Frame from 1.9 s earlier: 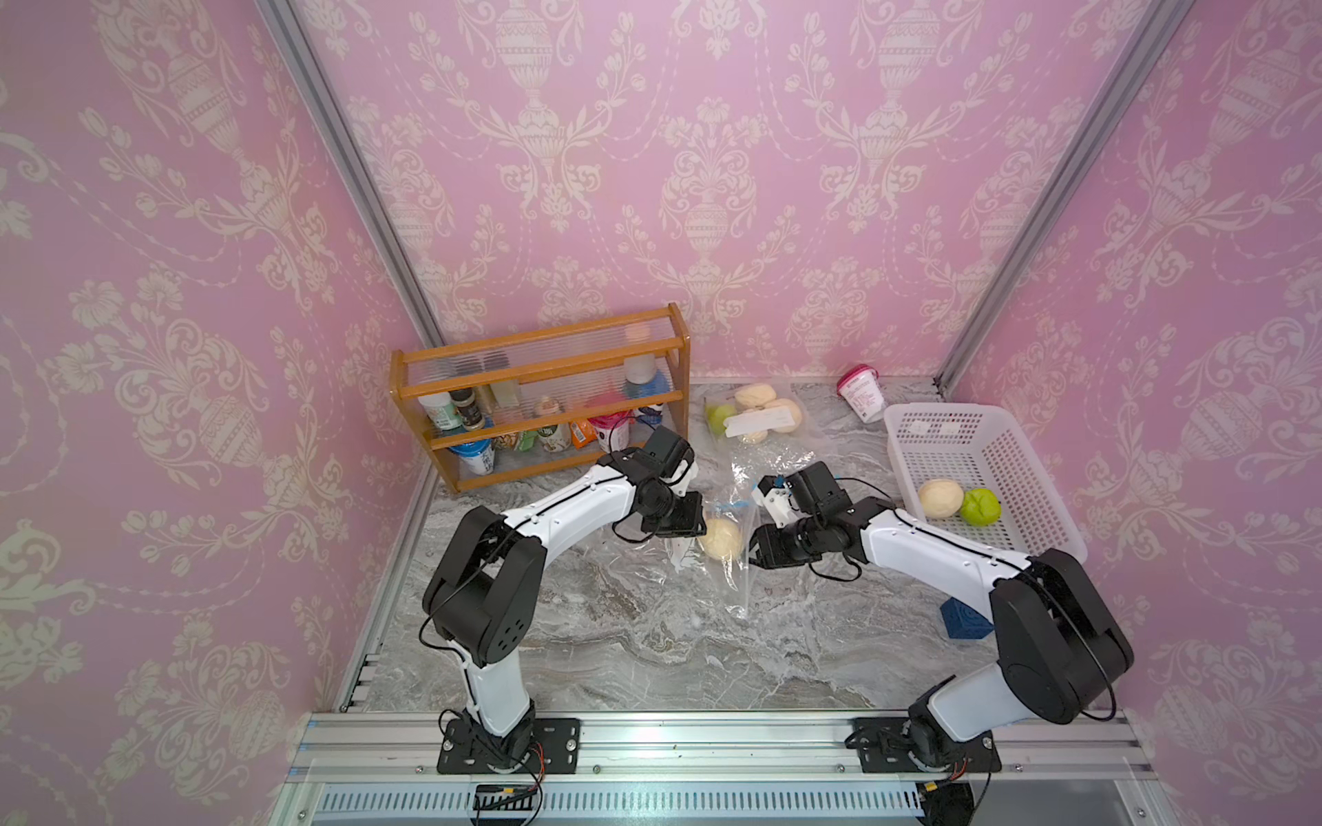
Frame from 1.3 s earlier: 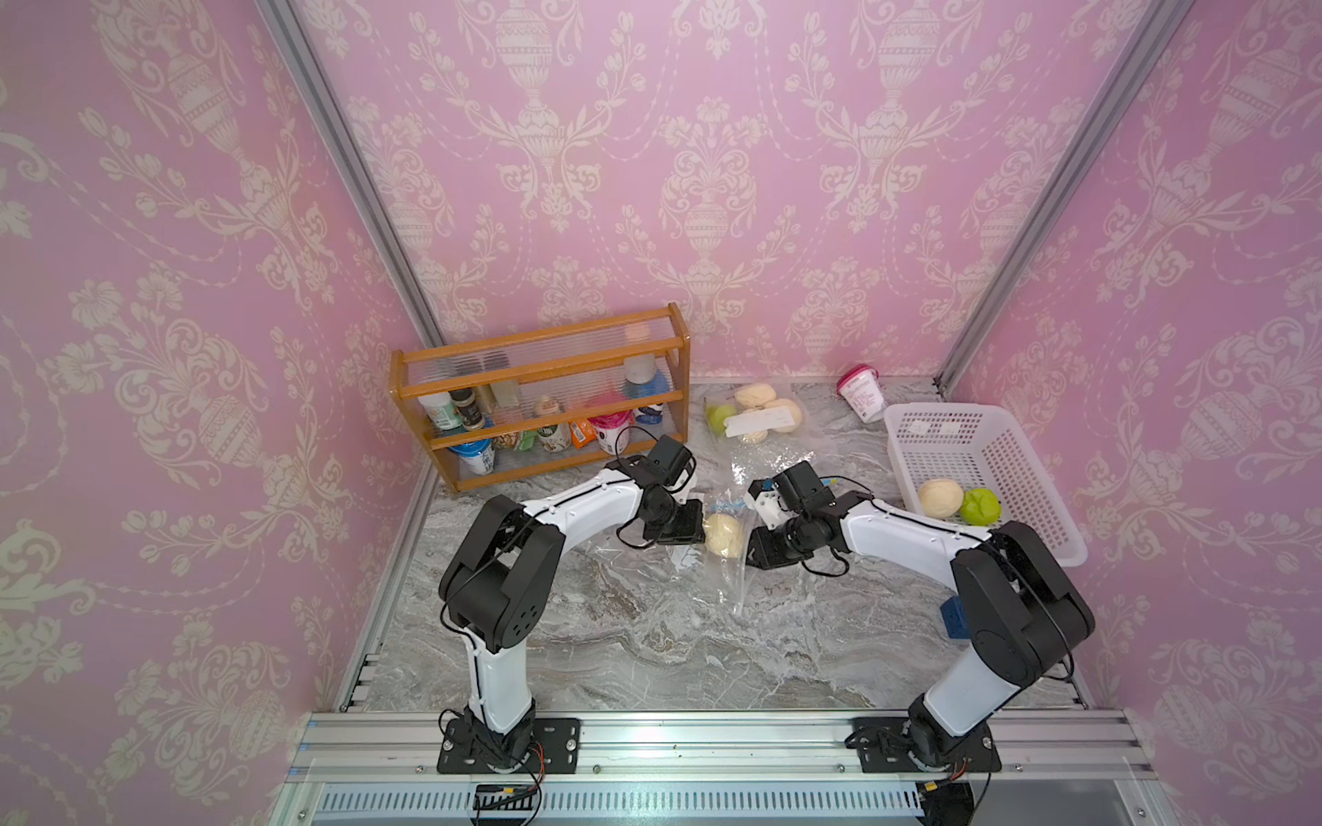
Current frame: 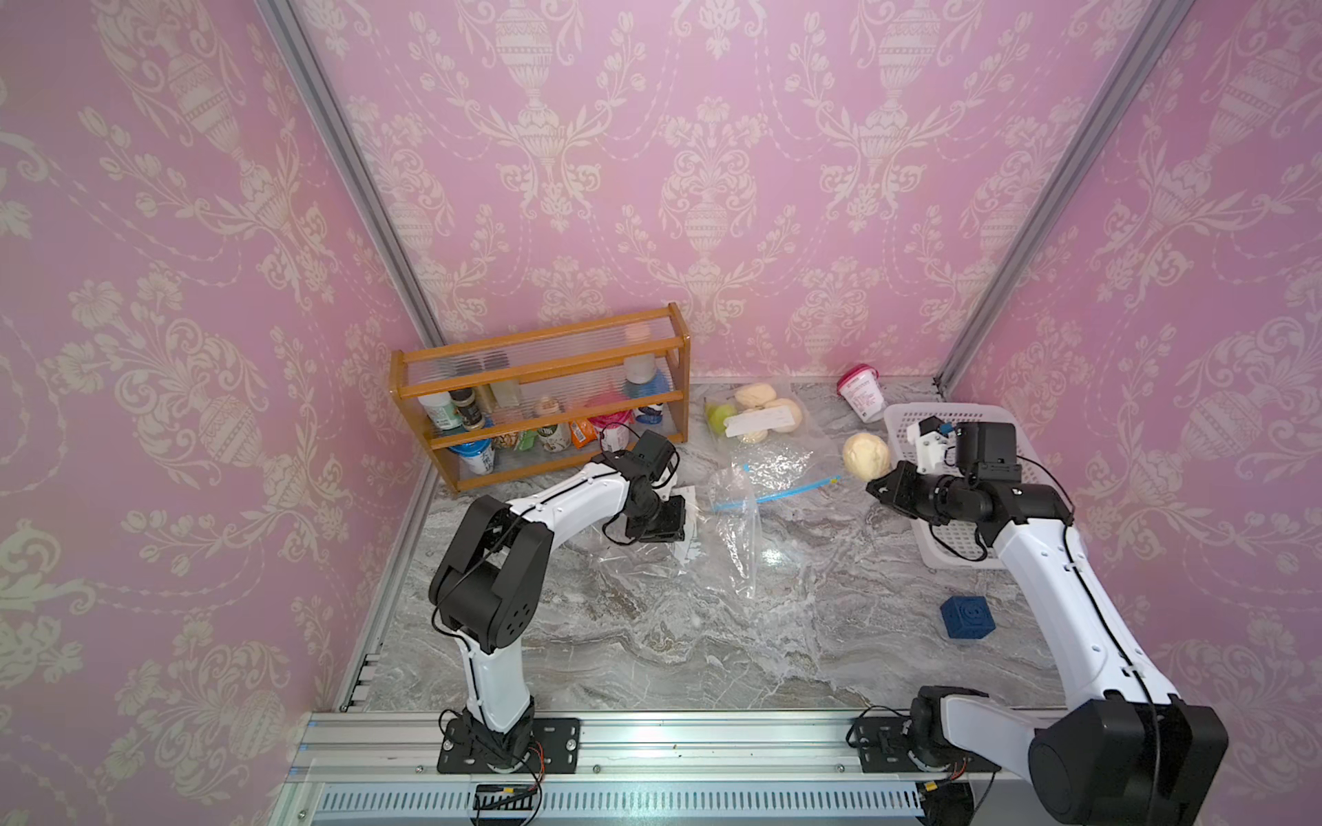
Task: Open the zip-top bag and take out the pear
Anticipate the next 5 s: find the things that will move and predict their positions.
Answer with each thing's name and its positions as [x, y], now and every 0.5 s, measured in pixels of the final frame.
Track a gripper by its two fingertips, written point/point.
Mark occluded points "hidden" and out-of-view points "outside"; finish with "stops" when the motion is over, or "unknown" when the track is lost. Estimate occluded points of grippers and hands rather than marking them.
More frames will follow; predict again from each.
pale yellow pear: [866, 456] [946, 454] [928, 463] hidden [948, 469] stops
pale yellow pear: [682, 506] [682, 506] [682, 506] [682, 506] [685, 501] [692, 487] [696, 508] [688, 504] [691, 505] [703, 516] [706, 521]
robot's left gripper: [673, 539]/[683, 538] [671, 509]/[690, 508] [643, 499]/[664, 496] [636, 493]/[660, 489] [667, 503]/[668, 502] [671, 508]/[671, 508] [668, 552]/[668, 552] [670, 477]/[694, 474] [675, 488]/[676, 488] [677, 512]/[678, 512] [677, 516]/[678, 516]
robot's right gripper: [868, 488]/[869, 488] [937, 475]/[938, 476] [922, 471]/[936, 484] [789, 515]/[799, 521] [748, 516]/[758, 523] [724, 503]/[743, 516] [731, 518]/[750, 531] [735, 522]/[754, 534] [735, 521]/[754, 534] [729, 515]/[747, 528] [730, 525]/[749, 538]

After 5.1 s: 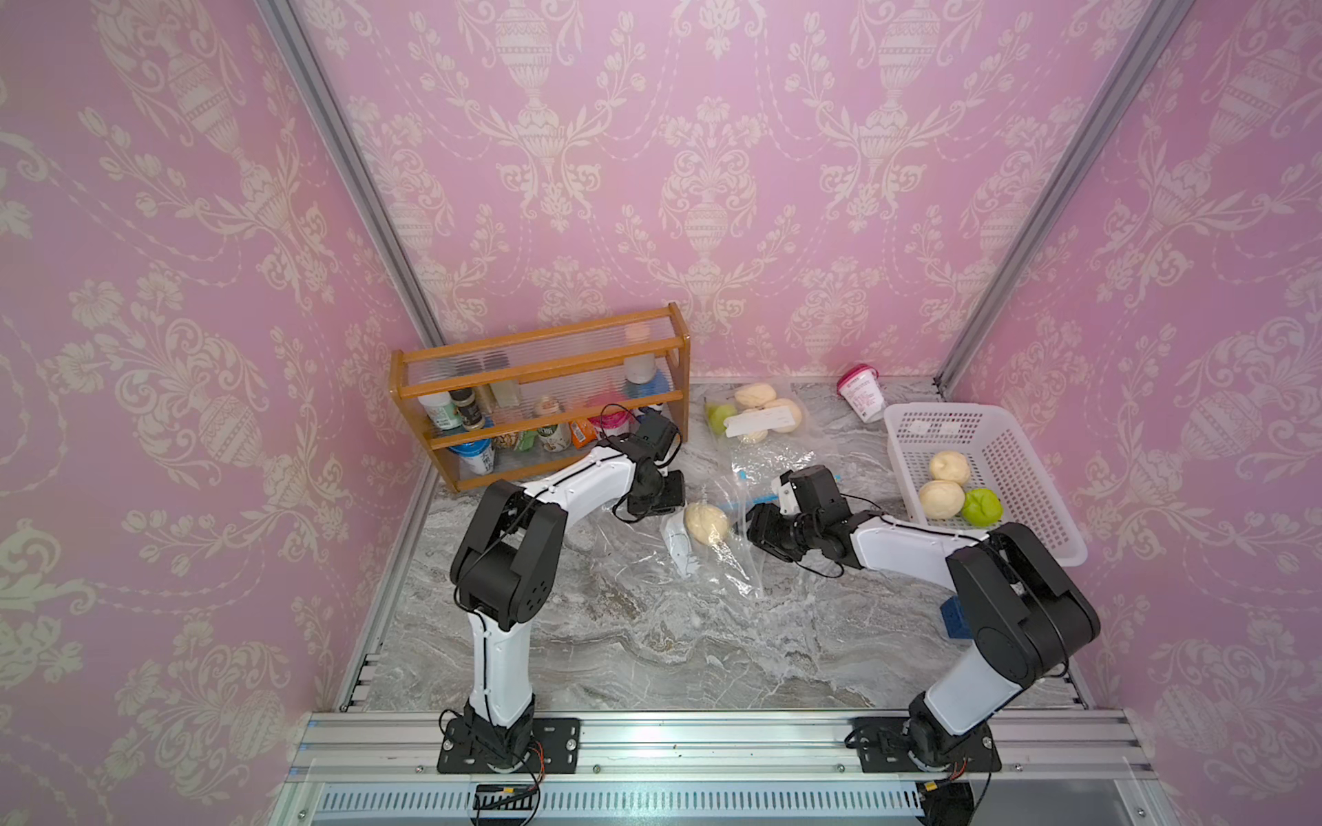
pale yellow pear: [706, 522] [708, 525] [713, 531] [713, 532] [717, 537] [722, 533] [726, 525] [729, 523] [733, 525] stops
robot's left gripper: [672, 509]/[673, 509] [682, 498]/[696, 495] [688, 513]/[692, 512] [692, 519]/[694, 518] [702, 523]/[702, 523] [699, 527]/[700, 527] [703, 532]/[704, 532] [706, 541]/[707, 541] [706, 495]/[712, 495] [715, 515]/[717, 515] [719, 535]/[721, 535]
robot's right gripper: [733, 529]/[753, 541] [736, 531]/[756, 543] [733, 529]/[754, 541] [731, 528]/[751, 540] [725, 529]/[743, 539] [742, 563]/[742, 563] [733, 555]/[734, 555] [734, 525]/[749, 532] [742, 531]/[765, 542] [739, 543]/[761, 556] [735, 540]/[756, 555]

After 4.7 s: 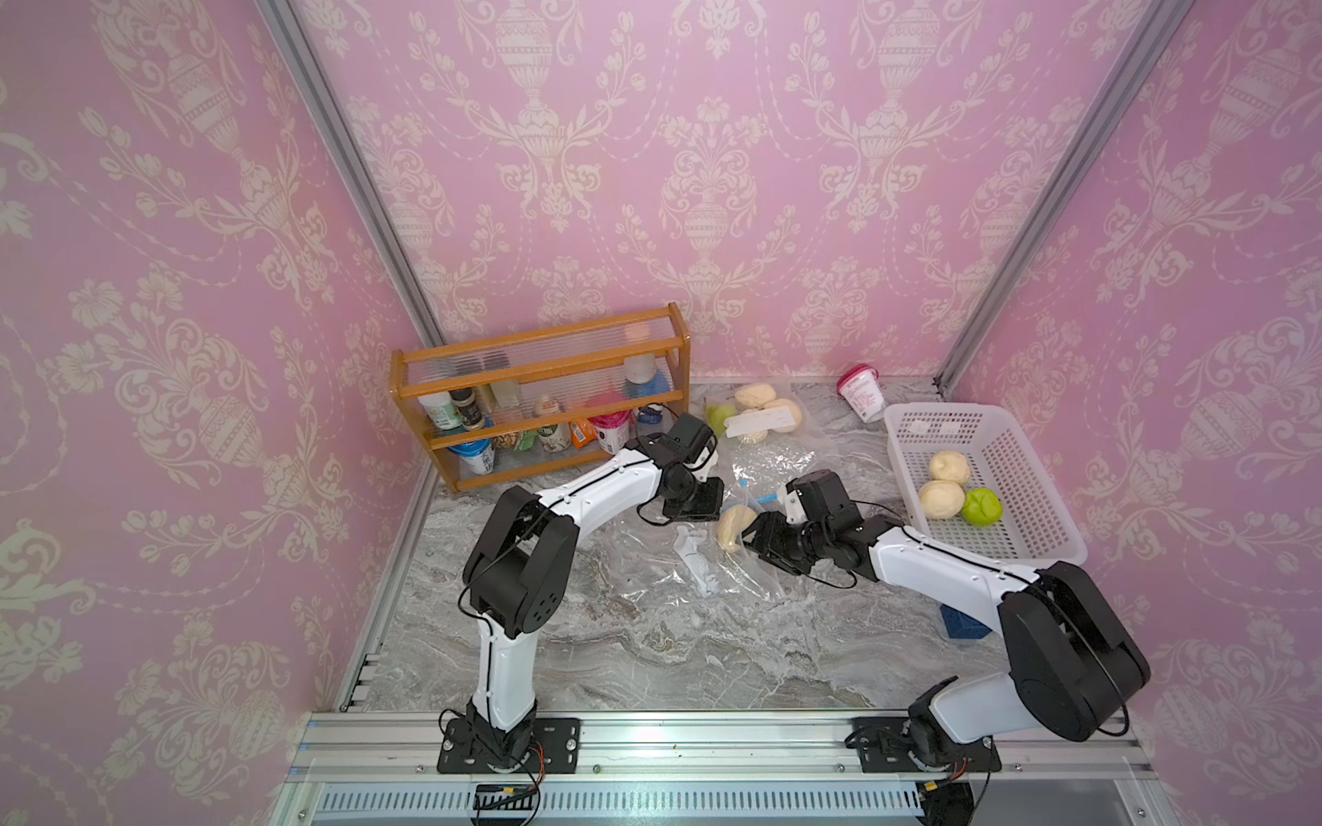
pale yellow pear: [737, 527] [745, 525] [752, 525] [755, 529] [764, 525] [782, 512] [788, 510] [794, 508] [799, 506] hidden [808, 501]
robot's left gripper: [716, 518]/[718, 518] [721, 540]/[722, 540] [731, 542]/[732, 542] [730, 547]/[731, 546] [731, 547]/[731, 547] [724, 554]/[724, 554] [722, 554]/[722, 554] [720, 553]/[721, 553] [716, 550]/[716, 550] [703, 546]/[703, 546] [695, 545]/[696, 545]
robot's right gripper: [737, 540]/[758, 554] [734, 539]/[755, 554] [743, 546]/[757, 556] [744, 557]/[753, 562] [747, 553]/[767, 562] [784, 529]/[805, 540] [798, 532]/[816, 541] [789, 532]/[804, 545] [780, 523]/[789, 535] [771, 511]/[782, 525] [775, 516]/[780, 522]

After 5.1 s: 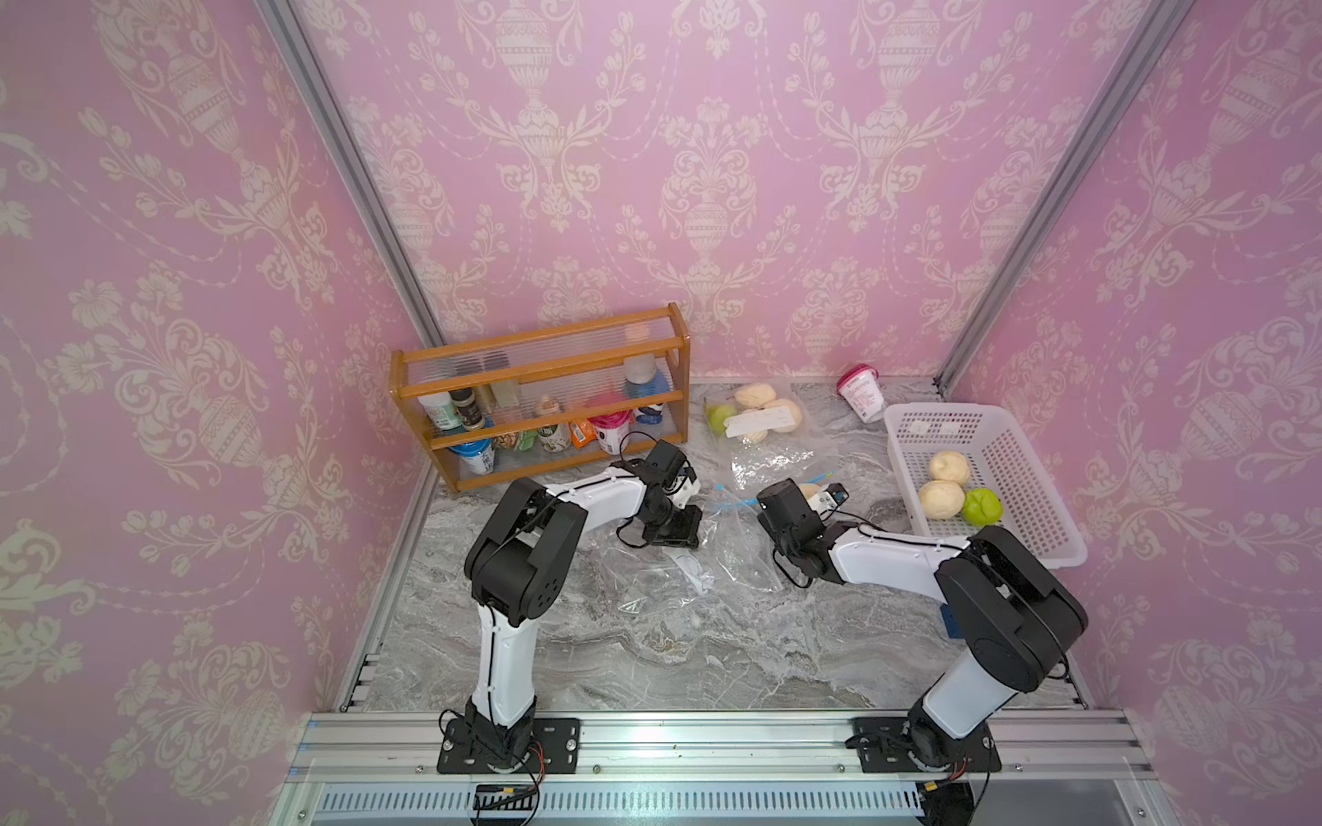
pale yellow pear: [808, 500] [837, 472] [904, 455] [914, 459] hidden hidden hidden hidden hidden hidden hidden
clear plastic bag with white label: [684, 555] [671, 551] [657, 544] [651, 541] stops
green pear: [723, 419] [723, 419] [723, 419] [723, 419] [723, 419] [723, 419] [723, 419] [723, 419] hidden [708, 448] [702, 459]
pale yellow pear: [752, 427] [752, 427] [752, 427] [752, 427] [752, 427] [752, 427] [752, 427] [751, 429] [747, 437] [740, 451] [732, 463]
pale yellow pear: [785, 415] [785, 415] [785, 415] [785, 415] [785, 415] [785, 415] [785, 415] [783, 416] [775, 421] [764, 432] [756, 441]
pale yellow pear: [756, 396] [756, 396] [756, 396] [756, 396] [756, 396] [756, 396] [756, 396] [755, 398] [750, 407] [741, 425] hidden
robot's left gripper: [695, 545]/[696, 545] [684, 538]/[684, 538] [642, 523]/[642, 523] [602, 489]/[617, 485] [654, 464]/[688, 466] [694, 473]/[733, 484] [704, 476]/[742, 488] [732, 485]/[736, 487] [740, 454]/[741, 455] [726, 446]/[726, 446] [720, 453]/[720, 453]
robot's right gripper: [779, 516]/[779, 516] [794, 495]/[795, 496] [910, 473]/[911, 474] [925, 472]/[935, 483] [870, 455]/[888, 469] [828, 472]/[844, 485] [822, 479]/[838, 493] [828, 479]/[842, 490] [835, 482]/[851, 487] [835, 466]/[851, 467] [818, 466]/[841, 461]

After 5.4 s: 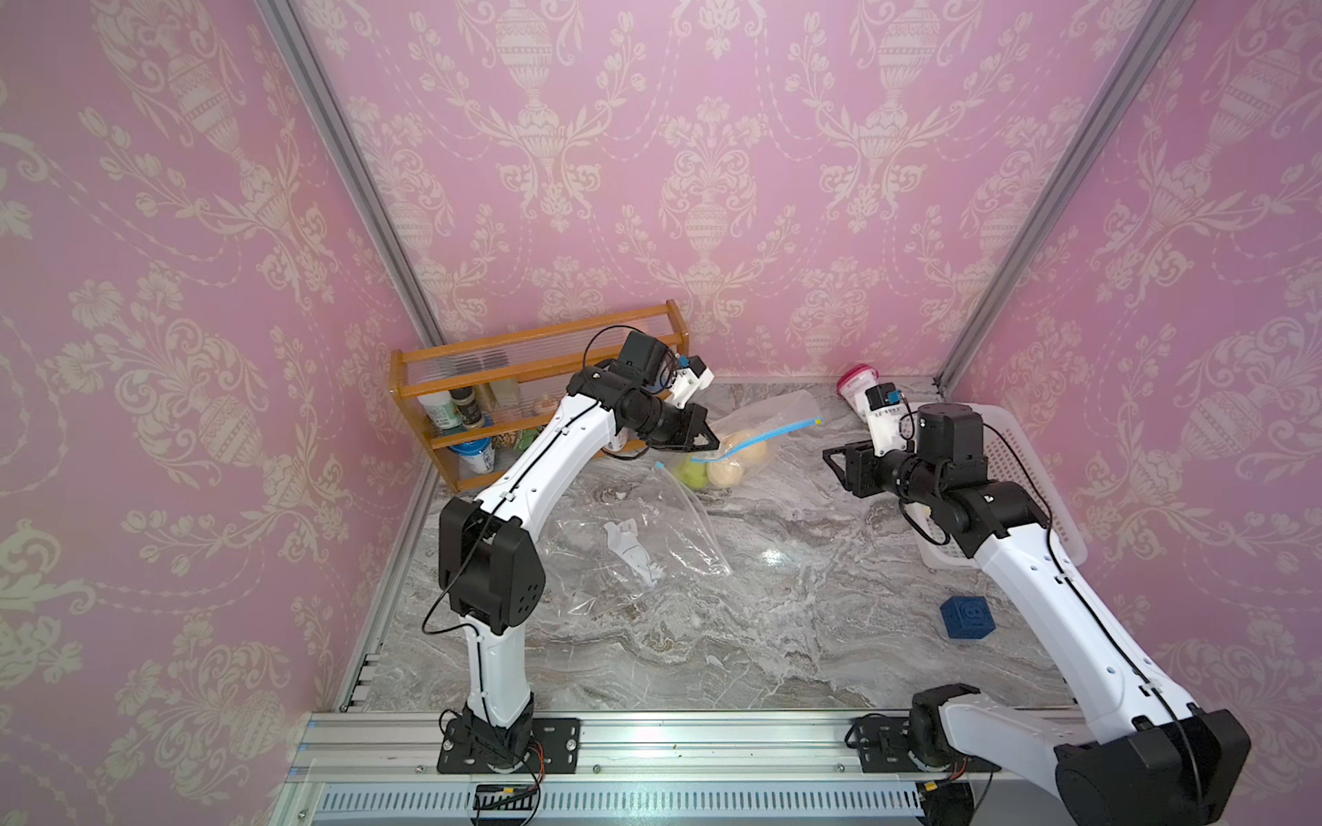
clear plastic bag with white label: [642, 545] [636, 551] [636, 551] [636, 551] [636, 551] [636, 551] [626, 544] [622, 541] [618, 536] stops
clear zip-top bag with blue zipper: [742, 444] [742, 448] [741, 449] [736, 455] [732, 458] [765, 492] [763, 517] [757, 512] [758, 495] [752, 486] [752, 479]
green pear: [694, 473] [692, 479] [692, 477] [691, 480] [689, 481] [741, 535] [735, 568] [725, 562] [729, 546] [721, 532] [718, 527]
pale yellow pear: [725, 473] [725, 479] [727, 477] [724, 481] [722, 483] [772, 525] [769, 559] [761, 557] [762, 544] [751, 534] [748, 526]
pale yellow pear: [750, 448] [748, 456] [750, 455] [750, 458] [751, 462] [793, 495] [793, 526] [789, 533] [796, 523] [791, 517] [788, 511]
robot's left gripper: [716, 445]/[716, 445] [719, 446]/[719, 446] [725, 442]/[726, 442] [722, 452]/[723, 452] [720, 455]/[720, 455] [693, 400]/[721, 400] [706, 368]/[730, 387] [725, 387]/[733, 418] [739, 401]/[746, 431] [739, 411]/[748, 434] [736, 415]/[736, 415]
robot's right gripper: [824, 454]/[844, 449] [822, 419]/[837, 431] [811, 438]/[833, 433] [793, 444]/[810, 417] [783, 435]/[787, 425] [792, 431]/[792, 431] [792, 461]/[792, 461] [793, 470]/[794, 469] [786, 450]/[786, 450] [778, 451]/[778, 451] [805, 455]/[827, 445]

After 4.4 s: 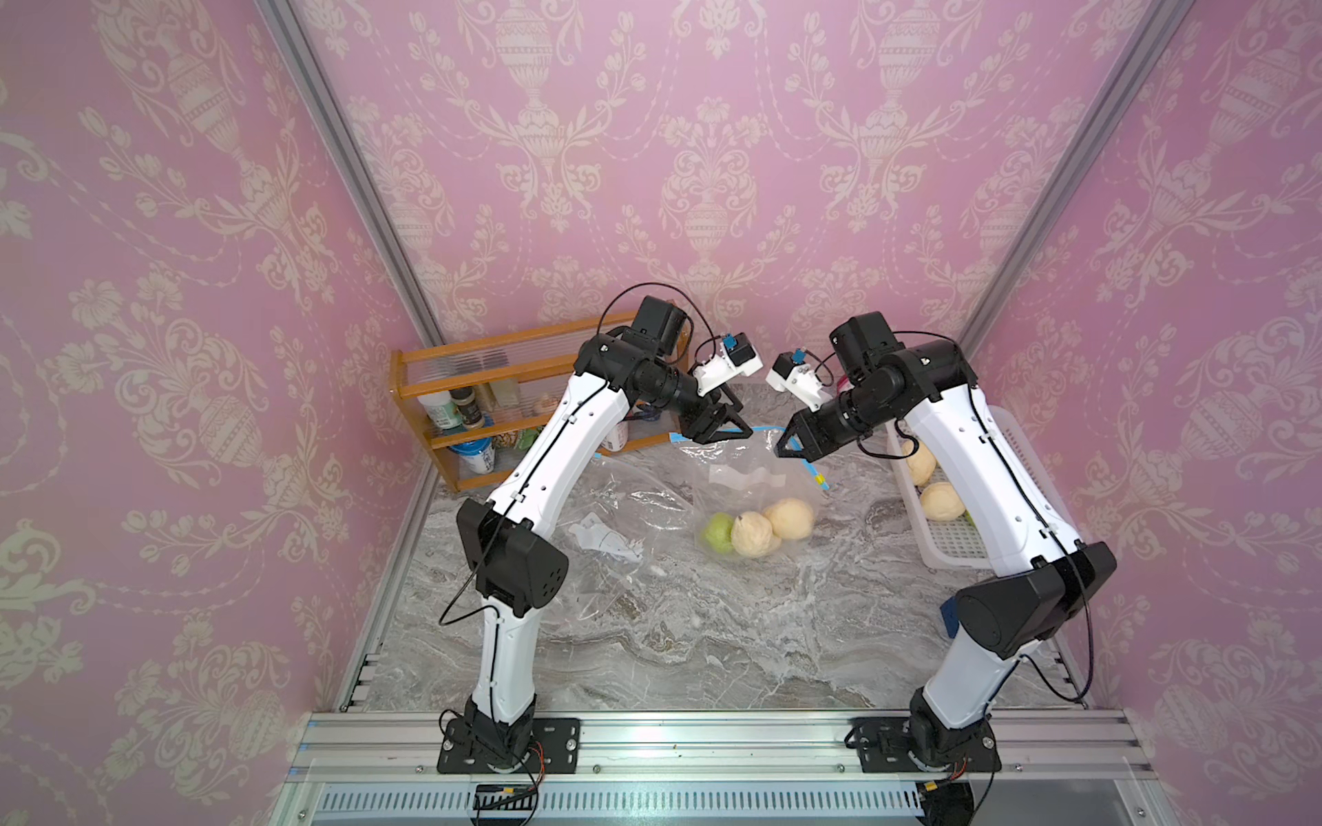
robot's left gripper: [740, 409]/[749, 434] [736, 418]/[736, 418] [735, 413]/[736, 413] [733, 417]/[734, 418] [733, 418]/[733, 419] [727, 409]/[737, 437] [775, 400]/[778, 442] [801, 413]/[802, 440] [805, 426]/[805, 439] [801, 427]/[802, 431] [751, 406]/[752, 409]
robot's right gripper: [778, 452]/[779, 452] [796, 449]/[811, 442] [826, 461]/[845, 448] [827, 438]/[842, 424] [826, 448]/[830, 442] [822, 446]/[822, 446] [813, 444]/[814, 443] [810, 441]/[810, 441] [810, 440]/[811, 439] [813, 434]/[813, 433] [834, 418]/[834, 418]

